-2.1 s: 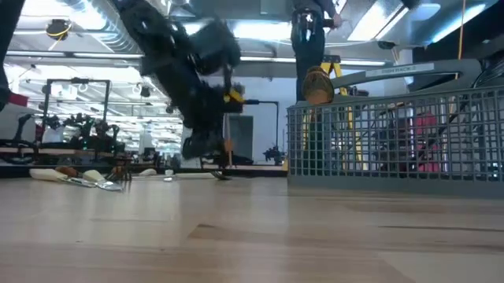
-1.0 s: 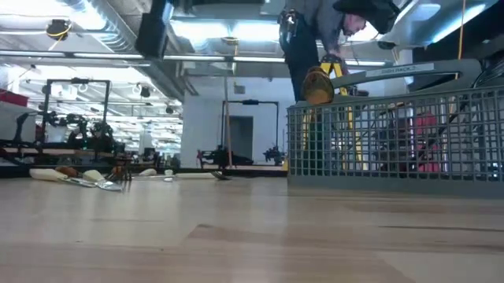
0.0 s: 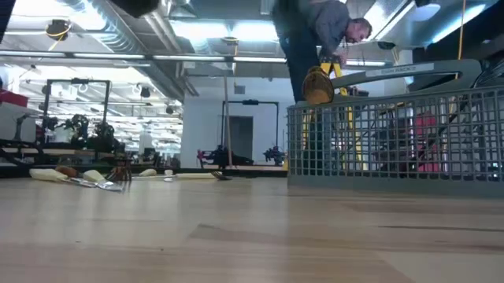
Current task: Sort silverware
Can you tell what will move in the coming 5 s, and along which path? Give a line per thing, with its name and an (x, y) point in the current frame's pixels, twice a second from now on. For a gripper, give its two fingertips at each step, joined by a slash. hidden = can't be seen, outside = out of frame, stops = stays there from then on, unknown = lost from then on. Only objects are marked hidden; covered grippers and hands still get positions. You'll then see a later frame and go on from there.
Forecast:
green-handled spoon: hidden hidden hidden hidden hidden hidden hidden (346, 4) (350, 38) (390, 47) (383, 39)
left gripper: outside outside outside outside outside outside outside (304, 2)/(301, 0) (264, 14)/(261, 11) (265, 23)/(261, 20) (265, 29)/(261, 26)
right gripper: outside outside outside outside outside outside outside (364, 2)/(369, 5) (377, 28)/(383, 31) (415, 33)/(421, 36) (408, 26)/(413, 29)

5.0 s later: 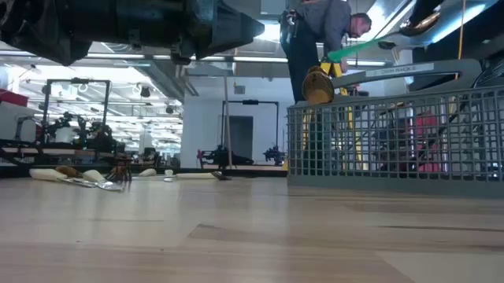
green-handled spoon: (383, 39) (374, 48) (365, 57) (358, 71) (355, 86) (359, 113) (369, 139) stops
left gripper: (265, 29)/(261, 26) (264, 27)/(261, 24) (264, 25)/(261, 22) (264, 31)/(261, 28) (264, 31)/(261, 28) (263, 33)/(260, 30) (263, 36)/(260, 33) (251, 57)/(248, 54) (218, 89)/(219, 86) (143, 115)/(156, 112) (92, 152)/(109, 150)
right gripper: (408, 26)/(413, 29) (391, 27)/(396, 30) (373, 28)/(379, 31) (361, 41)/(366, 43) (356, 47)/(362, 51) (352, 48)/(360, 53) (361, 45)/(372, 54) (376, 26)/(383, 28) outside outside (385, 20)/(389, 24)

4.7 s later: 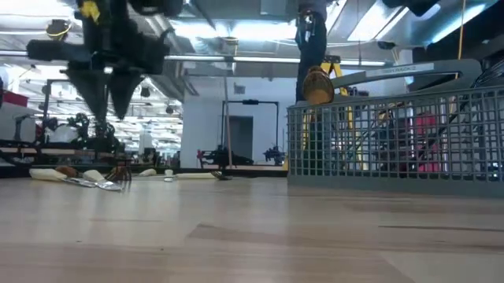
cream-handled knife: (102, 181) (103, 181) (106, 181) (118, 180) (130, 180) (141, 183) (143, 184) (143, 184) (143, 184) (143, 184) (148, 180)
left gripper: (102, 124)/(121, 120) (88, 166)/(106, 164) (82, 186)/(105, 180) (82, 185)/(100, 179) (95, 181)/(103, 177) (108, 174)/(115, 172) (114, 179)/(132, 175) (115, 184)/(140, 178) (113, 187)/(139, 182) (124, 188)/(142, 184) (138, 185)/(148, 182)

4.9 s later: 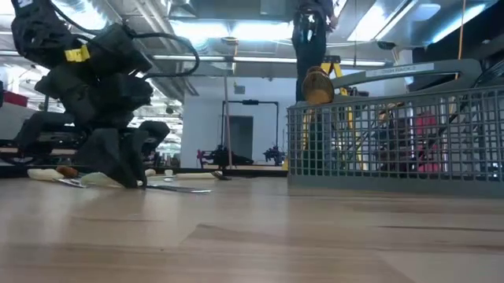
cream-handled knife: (144, 184) (171, 157) (203, 124) (285, 32) (309, 57) (315, 37) (319, 39) (318, 41) (321, 41) (321, 49) (328, 45)
left gripper: (133, 189)/(144, 186) (168, 160)/(176, 156) (205, 126)/(211, 122) (275, 37)/(280, 33) (305, 61)/(313, 55) (304, 39)/(315, 28) (302, 32)/(310, 25) (300, 35)/(308, 27) (302, 34)/(310, 27) (303, 41)/(311, 33) (304, 34)/(313, 24)
right gripper: outside outside outside outside outside (342, 3)/(351, 6) (294, 17)/(303, 23) (282, 14)/(293, 11) (281, 15)/(291, 10) (283, 20)/(290, 15) (290, 17)/(295, 12)

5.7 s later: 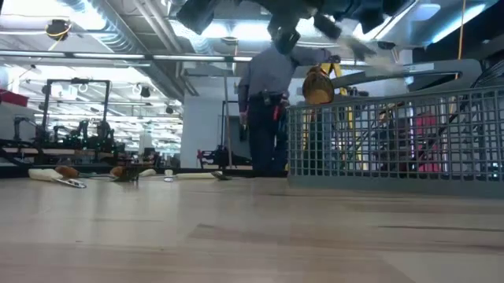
cream-handled knife: (340, 33) (335, 28) (333, 28) (331, 27) (339, 26) (364, 34) hidden hidden hidden hidden (495, 25)
left gripper: (306, 16)/(317, 2) (306, 11)/(317, 0) (305, 11)/(316, 0) (302, 9)/(313, 0) outside (257, 13)/(260, 5) (259, 34)/(264, 24) (262, 58)/(268, 45) (253, 46)/(258, 32) (240, 26)/(245, 13) (235, 36)/(240, 19)
right gripper: (302, 6)/(308, 2) (301, 3)/(307, 0) (301, 3)/(307, 0) (301, 3)/(307, 0) (306, 2)/(313, 0) (324, 3)/(330, 0) outside outside outside outside outside

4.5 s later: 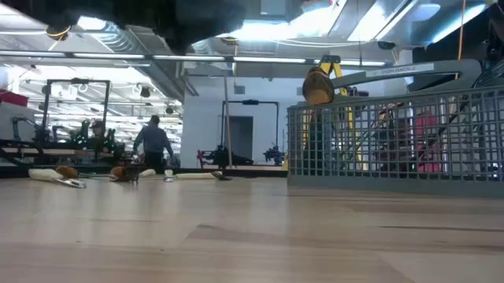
cream-handled knife: hidden (495, 25) (487, 30) (489, 36) (490, 39) (491, 41) (491, 54) (490, 74) (490, 98) stops
left gripper: (240, 26)/(245, 13) (235, 36)/(240, 19) (235, 37)/(240, 20) (234, 39)/(239, 22) (235, 40)/(239, 23) (235, 41)/(239, 25) (235, 42)/(239, 25) (235, 42)/(239, 25) (235, 42)/(239, 25) (235, 44)/(239, 28) (231, 89)/(234, 76)

